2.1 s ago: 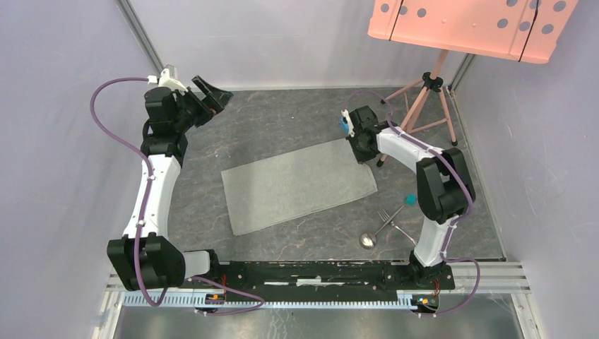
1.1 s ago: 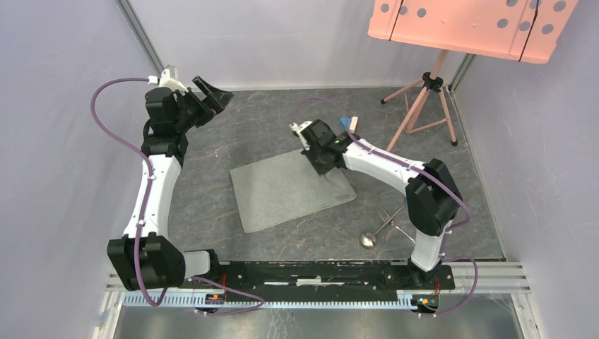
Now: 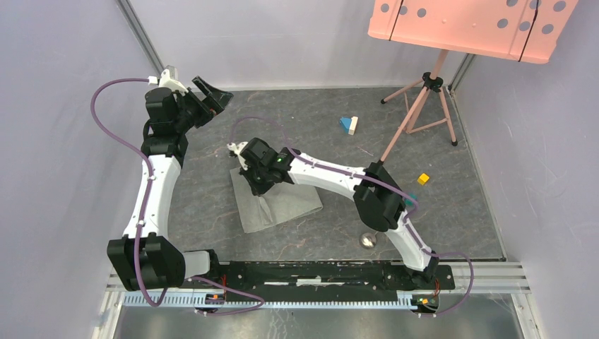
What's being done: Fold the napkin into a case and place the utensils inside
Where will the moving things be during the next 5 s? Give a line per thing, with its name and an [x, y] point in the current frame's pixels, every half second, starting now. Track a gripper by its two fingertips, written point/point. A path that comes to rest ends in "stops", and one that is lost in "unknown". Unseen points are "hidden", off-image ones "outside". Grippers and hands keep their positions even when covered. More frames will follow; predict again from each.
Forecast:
grey cloth napkin: [275, 194] [272, 194] [271, 194] [271, 195] [270, 197] [270, 197] [269, 196] [269, 196] [277, 194] [306, 187] [313, 185]
robot's left gripper: [214, 107]/[231, 94] [214, 107]/[231, 94] [214, 107]/[231, 94] [214, 107]/[231, 94] [214, 107]/[231, 94] [214, 107]/[230, 94] [214, 107]/[230, 94] [213, 106]/[230, 94] [215, 106]/[232, 94] [240, 115]/[258, 104] [269, 167]/[281, 161]
robot's right gripper: [254, 193]/[254, 193] [244, 197]/[244, 197] [239, 200]/[239, 200] [235, 203]/[243, 196] [252, 190]/[266, 181] [254, 185]/[266, 181] [248, 184]/[251, 183] [236, 180]/[247, 177] [291, 207]/[296, 205] [327, 178]/[336, 174] [327, 156]/[341, 152]

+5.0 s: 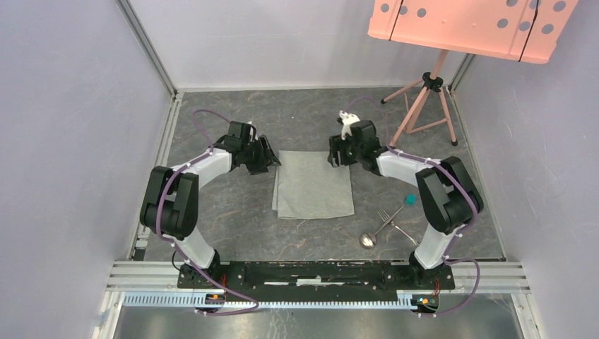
robot's left gripper: [269, 169]/[281, 163] [275, 166]/[281, 163] [280, 161]/[283, 160] [282, 154]/[282, 154] [284, 149]/[284, 149] [268, 160]/[278, 157] [277, 190]/[278, 189] [277, 197]/[277, 197] [276, 198]/[276, 198] [275, 199]/[275, 199] [275, 193]/[277, 191]
robot's right gripper: [330, 158]/[344, 154] [350, 160]/[363, 158] [347, 164]/[359, 162] [346, 166]/[356, 165] [343, 166]/[350, 165] [344, 164]/[356, 163] [280, 164]/[291, 159] [266, 163]/[275, 161] [262, 152]/[272, 151] [264, 134]/[276, 134] [285, 138]/[299, 134]

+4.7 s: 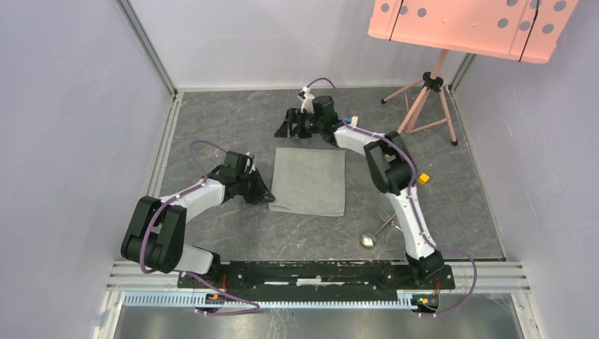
robot's left gripper: [273, 199]/[274, 198] [275, 196]/[279, 194] [275, 206]/[278, 205] [274, 206]/[277, 204] [279, 178]/[287, 174] [290, 158]/[298, 153] [284, 163]/[294, 159] [278, 159]/[289, 154] [277, 158]/[288, 154] [274, 157]/[286, 152] [263, 180]/[275, 175]
robot's right gripper: [276, 135]/[289, 134] [292, 160]/[303, 158] [317, 159]/[328, 159] [326, 153]/[340, 153] [312, 188]/[321, 184] [328, 205]/[334, 201] [340, 210]/[352, 204] [348, 212]/[358, 211] [347, 212]/[353, 211] [350, 210]/[350, 210] [323, 188]/[323, 188]

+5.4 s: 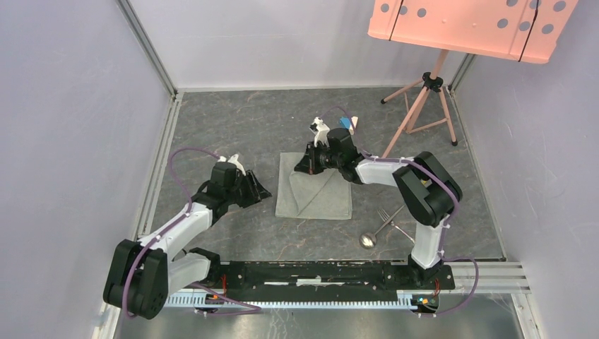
robot's left gripper: [264, 197]/[270, 194] [271, 206]/[277, 204] [275, 210]/[277, 209] [275, 211]/[276, 211] [274, 212]/[275, 212] [273, 213]/[276, 212] [262, 210]/[276, 206] [294, 170]/[298, 168] [300, 150]/[302, 149] [294, 148]/[294, 148] [292, 147]/[293, 147]
robot's right gripper: [296, 168]/[296, 168] [290, 159]/[290, 159] [291, 153]/[291, 153] [291, 155]/[291, 155] [289, 153]/[289, 153] [284, 151]/[287, 151] [306, 139]/[319, 133] [326, 153]/[331, 153] [326, 149]/[329, 149] [331, 153]/[333, 153] [334, 150]/[340, 151]

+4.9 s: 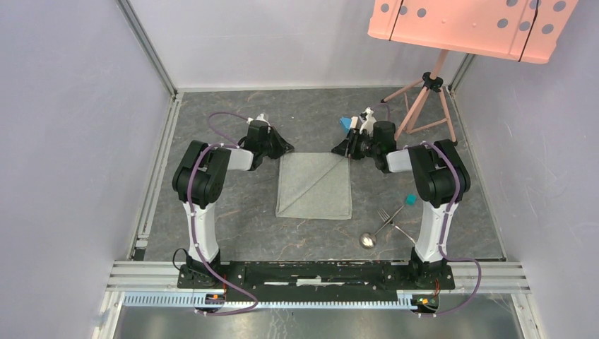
grey cloth napkin: [314, 185] [314, 185] [316, 186] [322, 187] stops
robot's left gripper: [292, 147]/[292, 147] [283, 135]/[294, 130] [260, 178]/[274, 174] [258, 190]/[272, 186] [256, 195]/[270, 192] [255, 195]/[269, 192] [255, 195]/[269, 191] [254, 195]/[269, 191] [254, 194]/[269, 191] [256, 199]/[271, 187] [282, 197]/[292, 181]
robot's right gripper: [333, 150]/[339, 151] [327, 157]/[339, 153] [310, 208]/[312, 206] [337, 212]/[344, 208] [311, 217]/[318, 210] [307, 224]/[314, 216] [303, 226]/[311, 216] [303, 226]/[311, 216] [302, 226]/[310, 217] [306, 219]/[306, 219] [307, 216]/[307, 216]

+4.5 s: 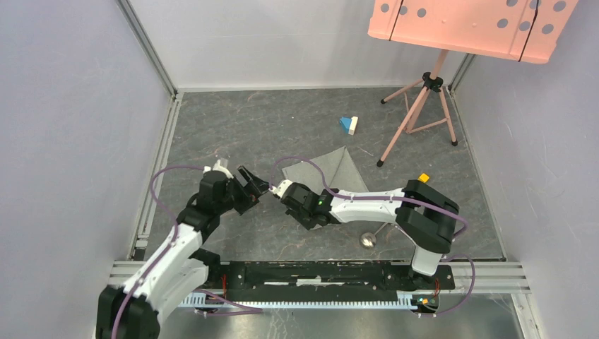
grey cloth napkin: [327, 188] [323, 188] [320, 188] [305, 190] [235, 206] [242, 217] [263, 215] [273, 212] [275, 212] [282, 213] [288, 213]
robot's left gripper: [259, 199]/[272, 186] [284, 196]/[293, 181] [293, 186]/[295, 182] [273, 177]/[273, 177] [193, 166]/[193, 166] [271, 188]/[271, 188] [291, 170]/[305, 168] [272, 191]/[290, 189] [269, 197]/[286, 195] [262, 198]/[281, 195] [249, 190]/[267, 179]
robot's right gripper: [306, 219]/[306, 219] [308, 216]/[308, 216] [308, 212]/[308, 212] [289, 215]/[289, 215] [212, 220]/[212, 220] [286, 221]/[286, 221] [314, 231]/[321, 226] [303, 227]/[316, 217] [308, 227]/[318, 220] [322, 224]/[322, 223] [321, 208]/[335, 200]

